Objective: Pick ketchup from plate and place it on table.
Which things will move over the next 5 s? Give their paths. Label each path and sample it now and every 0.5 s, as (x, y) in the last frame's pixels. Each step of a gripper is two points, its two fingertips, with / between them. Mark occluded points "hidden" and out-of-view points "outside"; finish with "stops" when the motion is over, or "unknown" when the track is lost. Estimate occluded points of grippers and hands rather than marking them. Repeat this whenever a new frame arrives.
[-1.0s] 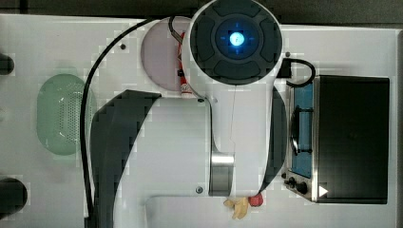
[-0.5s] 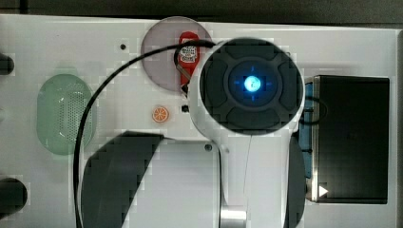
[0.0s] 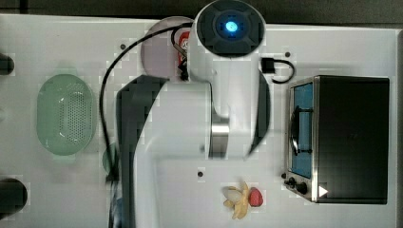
red ketchup bottle: (188, 62) (188, 62) (188, 62) hidden hidden hidden hidden hidden hidden (237, 101) (226, 117)
gripper: (223, 105)/(194, 82) (214, 99)/(186, 88) (209, 89)/(182, 82) (204, 69)/(179, 64) (202, 69)/(178, 66) (199, 62)/(178, 59) (201, 61)/(184, 58) (203, 67)/(183, 63) (235, 60)/(209, 52) (253, 114)/(229, 103) (233, 144)/(214, 136)

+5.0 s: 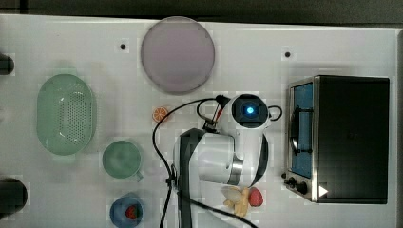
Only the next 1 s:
gripper: (234, 142)/(215, 134) (228, 144)/(207, 135) (229, 133)/(203, 124)

